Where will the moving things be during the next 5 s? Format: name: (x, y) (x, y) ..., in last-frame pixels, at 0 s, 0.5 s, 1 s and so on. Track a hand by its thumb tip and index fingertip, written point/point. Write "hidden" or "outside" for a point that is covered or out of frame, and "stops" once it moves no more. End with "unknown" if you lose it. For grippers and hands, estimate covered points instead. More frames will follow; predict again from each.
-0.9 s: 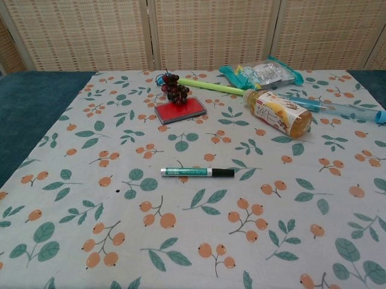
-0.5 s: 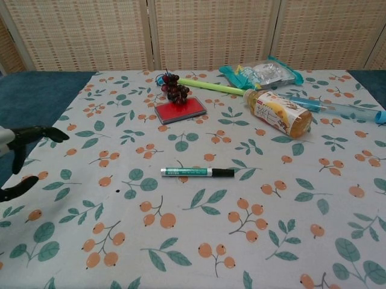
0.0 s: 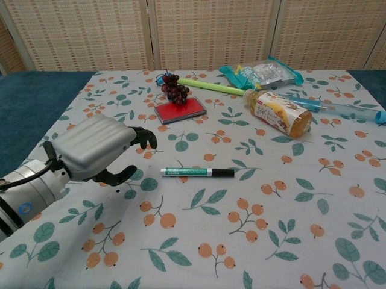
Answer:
green marker body: (191, 172) (191, 172) (191, 172) (191, 173) (188, 172) (184, 161) (181, 158) (185, 163) (190, 168) (192, 170) (192, 172)
black marker cap: (223, 173) (223, 173) (223, 173) (223, 173) (221, 173) (218, 159) (217, 156) (222, 162) (229, 167) (231, 168) (232, 169)
left robot hand: (135, 168)/(154, 148) (158, 175)/(176, 157) (170, 179)/(185, 165) (173, 179)/(185, 168) (170, 178)/(180, 167) (163, 169)/(173, 156) (159, 167)/(170, 154) (162, 172)/(173, 159) (167, 176)/(178, 163) (168, 178)/(180, 166) (168, 181)/(180, 168)
right robot hand: outside outside outside outside outside (341, 173)/(321, 125) (289, 171)/(277, 138) (251, 173)/(245, 150) (234, 177)/(230, 157) (228, 179)/(225, 162) (228, 177)/(225, 163)

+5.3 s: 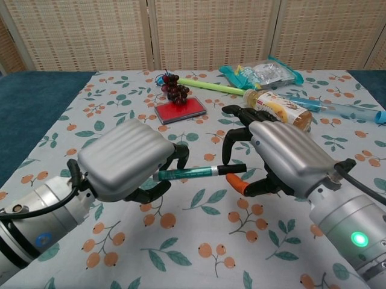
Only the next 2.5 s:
green marker body: (192, 173) (192, 168) (191, 163) (170, 166) (146, 189) (138, 206)
black marker cap: (232, 169) (236, 161) (241, 153) (258, 163) (259, 180) (253, 179)
left robot hand: (168, 182)/(180, 169) (168, 178)/(180, 164) (169, 173)/(180, 158) (149, 174)/(160, 162) (129, 184)/(149, 162) (127, 182)/(159, 145)
right robot hand: (227, 176)/(226, 164) (232, 168)/(230, 156) (238, 160)/(236, 149) (255, 169)/(252, 158) (263, 182)/(254, 157) (267, 175)/(252, 130)

